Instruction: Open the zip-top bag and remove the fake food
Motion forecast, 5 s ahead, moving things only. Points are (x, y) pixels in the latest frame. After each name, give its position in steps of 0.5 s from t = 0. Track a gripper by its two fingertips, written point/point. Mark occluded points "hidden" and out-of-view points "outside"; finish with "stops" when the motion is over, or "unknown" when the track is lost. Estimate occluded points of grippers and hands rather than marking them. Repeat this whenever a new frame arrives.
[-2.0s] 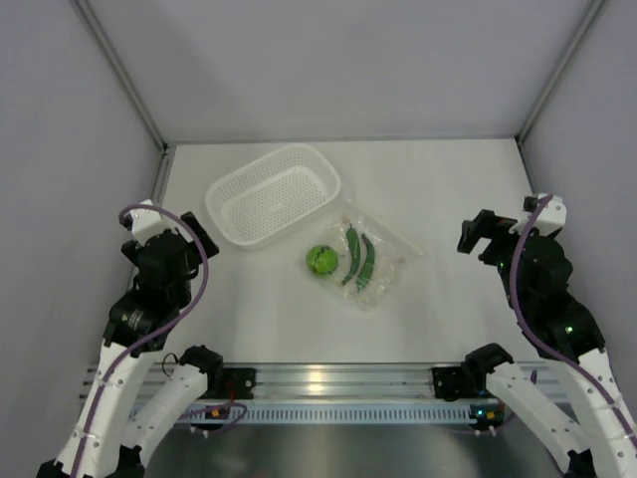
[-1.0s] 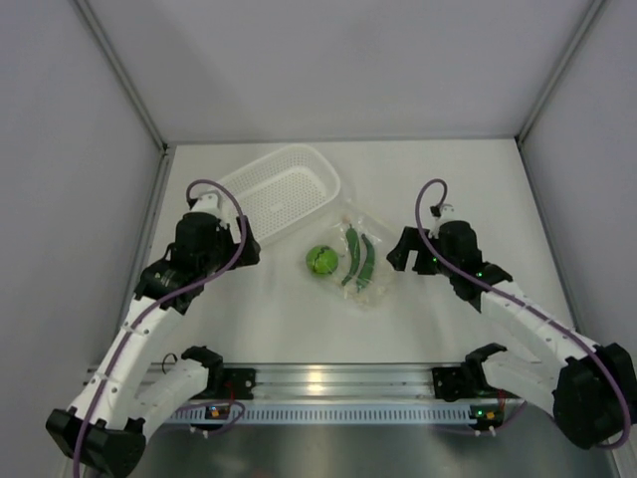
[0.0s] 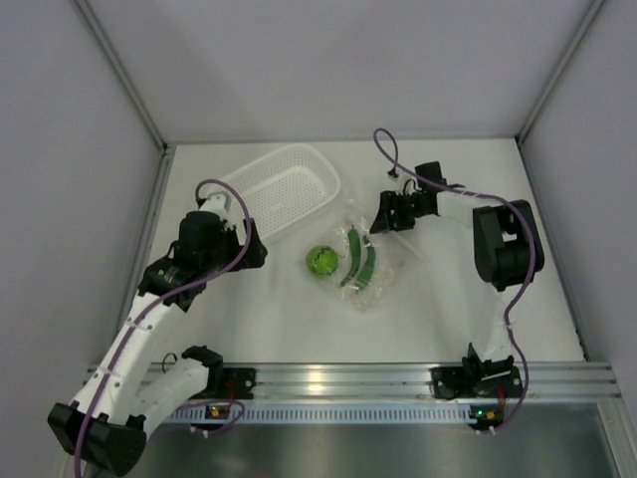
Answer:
clear zip-top bag: (363, 255) (364, 256) (364, 237) (374, 247) (376, 260) (378, 269) (377, 271) (371, 270) stops
small green toy watermelon: (321, 261) (326, 261) (336, 249) (350, 257) (346, 267) (343, 278) (341, 284) (336, 283) (329, 284) (337, 284) (338, 280)
green toy chili pepper: (353, 255) (354, 255) (358, 250) (376, 259) (374, 266) (373, 274) (372, 277) (365, 276) (357, 276) (366, 273) (367, 273)
green toy chili pepper: (367, 264) (365, 267) (365, 259) (383, 268) (381, 274) (382, 283) (381, 285) (375, 283) (367, 282) (375, 278) (376, 279)
robot's left gripper: (230, 255)/(265, 251) (232, 255)/(266, 252) (255, 238)/(284, 234) (292, 204)/(310, 225) (323, 208)/(332, 240) (335, 216)/(337, 229) (337, 227)/(337, 229) (338, 231)/(338, 232) (340, 233)/(340, 233) stops
robot's right gripper: (371, 232)/(382, 231) (378, 237)/(378, 237) (372, 212)/(372, 212) (379, 226)/(379, 226) (372, 246)/(372, 245) (373, 250)/(373, 250) (376, 249)/(376, 249) (366, 248)/(372, 235) (338, 230)/(341, 217) (329, 230)/(331, 222) (329, 225)/(330, 222)

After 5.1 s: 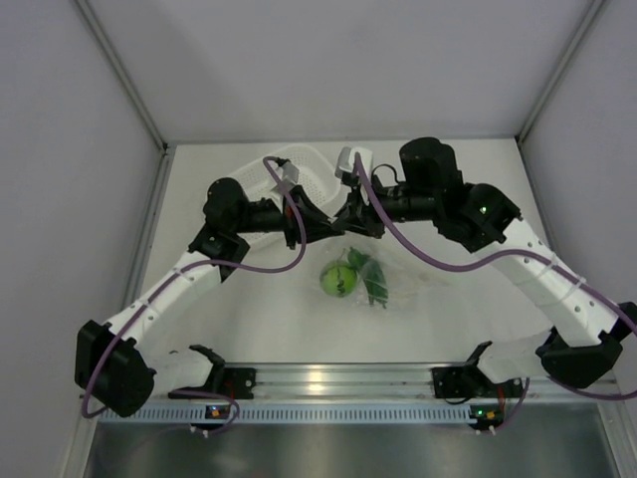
clear zip-top bag: (370, 268) (359, 257) (345, 250) (336, 246) (348, 255) (348, 264) (346, 265) (344, 266) (348, 257) (355, 244) (356, 250)
small green toy watermelon: (338, 279) (329, 265) (317, 260) (311, 258) (325, 264) (325, 276) (322, 275) (319, 273) (331, 261) (351, 239) (349, 247)
green toy chili pepper: (367, 273) (357, 262) (345, 257) (337, 255) (351, 262) (351, 276) (349, 276) (346, 276) (352, 268) (359, 255) (360, 258)
green toy chili pepper: (376, 279) (365, 269) (353, 264) (345, 261) (359, 268) (359, 284) (356, 284) (353, 284) (356, 276) (360, 262) (364, 265)
robot's left gripper: (344, 228)/(344, 228) (341, 211)/(342, 211) (308, 186)/(308, 186) (304, 193)/(305, 193) (311, 197)/(330, 201) (296, 201)/(325, 201) (308, 202)/(337, 203) (320, 223)/(345, 227) (338, 226)/(338, 226) (353, 220)/(354, 220) (351, 213)/(351, 213)
robot's right gripper: (332, 224)/(332, 222) (357, 228)/(358, 226) (385, 244)/(386, 243) (394, 257)/(396, 255) (391, 268)/(393, 266) (392, 268)/(394, 267) (386, 268)/(387, 267) (380, 269)/(381, 268) (378, 268)/(385, 261) (386, 226)/(403, 222) (371, 220)/(391, 216)

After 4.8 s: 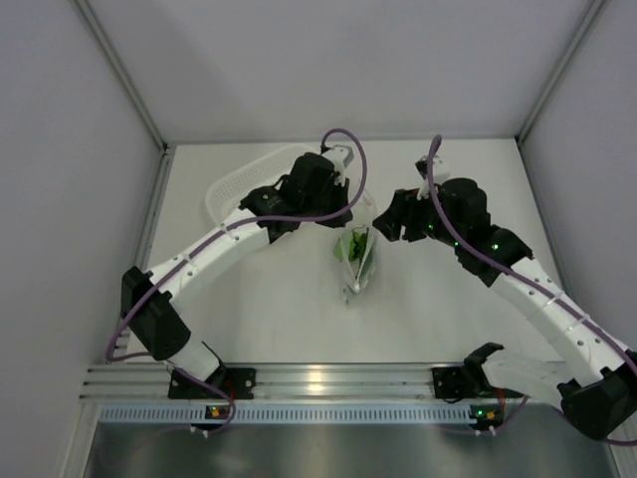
clear zip-top bag: (356, 249) (356, 251) (368, 241) (363, 240) (365, 251) (360, 255) (355, 261) (347, 268) (352, 265) (362, 258) (390, 242)
small green toy watermelon: (349, 247) (348, 246) (345, 238) (341, 240) (342, 241) (337, 245) (327, 253) (318, 263) (324, 260) (336, 253) (375, 242)
green toy chili pepper: (359, 257) (360, 261) (365, 252) (359, 258) (359, 263) (355, 265) (348, 271) (342, 276) (347, 275) (356, 270) (402, 254)
green toy chili pepper: (364, 264) (362, 267) (370, 256) (363, 262) (364, 266) (360, 268) (353, 274) (348, 279) (353, 277) (362, 272) (408, 256)
robot's left gripper: (350, 217)/(350, 217) (358, 217)/(359, 217) (334, 212)/(334, 212) (340, 210)/(340, 210) (358, 220)/(358, 220) (357, 221)/(357, 221) (354, 227)/(355, 227) (349, 234)/(349, 234) (347, 241)/(347, 241) (360, 231)/(360, 230) (361, 226)/(362, 226)
robot's right gripper: (374, 221)/(393, 217) (374, 213)/(382, 212) (421, 222)/(431, 221) (404, 222)/(414, 221) (374, 209)/(381, 207) (360, 229)/(366, 229) (356, 233)/(362, 233) (352, 249)/(358, 249) (346, 264)/(353, 263) (365, 259)/(366, 259) (418, 220)/(419, 220)

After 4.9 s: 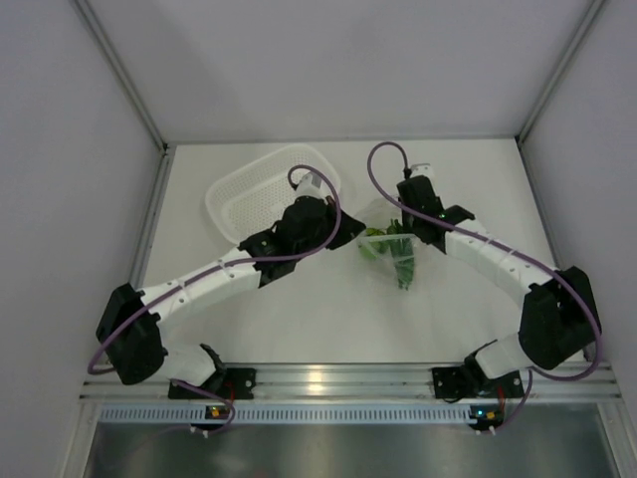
clear zip-top bag: (389, 242) (397, 244) (404, 243) (411, 240) (410, 235) (408, 236) (389, 238) (384, 244) (382, 249) (380, 253) (350, 255)
small green toy watermelon: (373, 243) (387, 238) (396, 234) (399, 231) (397, 228) (395, 228) (379, 235) (375, 241) (374, 246) (374, 249) (340, 254)
green toy chili pepper: (400, 254) (413, 251) (420, 248) (420, 245) (418, 242) (415, 243) (394, 248) (390, 253) (389, 259) (390, 263) (355, 261)
green toy chili pepper: (406, 257) (418, 253) (424, 249) (423, 246) (421, 242) (418, 242) (394, 240) (382, 228) (372, 215) (363, 200) (340, 152)
robot's left gripper: (362, 225)/(362, 225) (361, 240)/(361, 240) (373, 230)/(373, 229) (382, 231)/(382, 231) (383, 230)/(383, 230) (381, 229)/(382, 229) (362, 215)/(362, 215) (346, 209)/(346, 209) (335, 209)/(336, 209) (332, 225)/(332, 225) (316, 230)/(316, 230)
robot's right gripper: (415, 223)/(416, 223) (411, 238)/(418, 237) (423, 247)/(431, 246) (423, 251)/(434, 251) (417, 248)/(429, 247) (413, 247)/(422, 246) (389, 245)/(398, 242) (382, 233)/(391, 230) (369, 237)/(378, 232) (358, 213)/(366, 209) (326, 178)/(330, 176)

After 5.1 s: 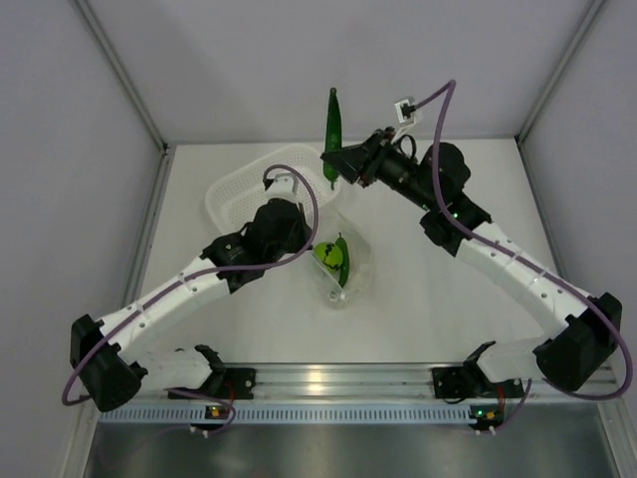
clear zip-top bag: (340, 256) (305, 267) (310, 269) (311, 268) (318, 260) (334, 257) (338, 252) (341, 249) (355, 249) (380, 243) (384, 246)
small green toy watermelon: (328, 256) (284, 276) (298, 278) (297, 278) (303, 272) (316, 271) (323, 262) (327, 258) (344, 264) (384, 256) (389, 263)
green toy chili pepper: (342, 260) (295, 262) (311, 267) (311, 266) (313, 263) (324, 269) (333, 262) (339, 259) (355, 266) (396, 260) (399, 264)
green toy chili pepper: (333, 137) (318, 132) (311, 165) (308, 185) (302, 189) stops
robot's left gripper: (309, 231)/(309, 231) (287, 236)/(288, 236) (289, 240)/(289, 240) (290, 240)/(290, 240) (296, 227)/(297, 227) (319, 220)/(319, 220) (329, 215)/(329, 215) (326, 216)/(327, 216) (327, 220)/(327, 220) (340, 233)/(340, 233) (344, 237)/(344, 237)
robot's right gripper: (324, 153)/(330, 151) (315, 149)/(324, 147) (307, 173)/(317, 169) (301, 171)/(330, 160) (344, 143)/(364, 143) (351, 207)/(360, 205) (342, 221)/(349, 220) (336, 228)/(339, 227) (368, 234)/(369, 234) (396, 226)/(402, 224) (380, 251)/(400, 246)

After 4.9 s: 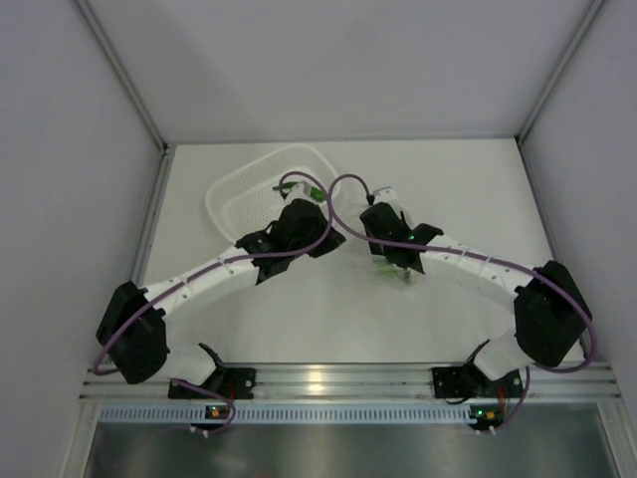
clear zip-top bag: (384, 245) (384, 248) (385, 251) (378, 253) (375, 254) (366, 260) (349, 260) (336, 267) stops
small green toy watermelon: (389, 263) (390, 266) (392, 267) (376, 256) (367, 245) (350, 197) (335, 157) (307, 160) (299, 185) (265, 201) (243, 210)
green toy chili pepper: (399, 264) (400, 266) (401, 268) (390, 266) (384, 264) (382, 260) (356, 260) (340, 263) stops
green toy chili pepper: (302, 189) (302, 189) (302, 189) (302, 189) (302, 189) (302, 189) (302, 189) (302, 189) (306, 187) (311, 183) (313, 182)
robot's left gripper: (342, 238)/(343, 238) (348, 235)/(348, 235) (348, 235)/(348, 235) (348, 227)/(348, 227) (338, 230)/(338, 230) (324, 239)/(324, 239) (310, 240)/(310, 240) (302, 244)/(302, 244) (301, 244)/(301, 244) (304, 244)/(304, 244) (306, 238)/(307, 238)
robot's right gripper: (381, 247)/(396, 243) (376, 256)/(407, 250) (376, 262)/(405, 256) (356, 255)/(385, 246) (349, 239)/(378, 230) (331, 203)/(361, 192) (320, 154)/(350, 146) (292, 155)/(320, 146) (283, 175)/(311, 162) (305, 151)/(336, 138) (331, 161)/(347, 155)

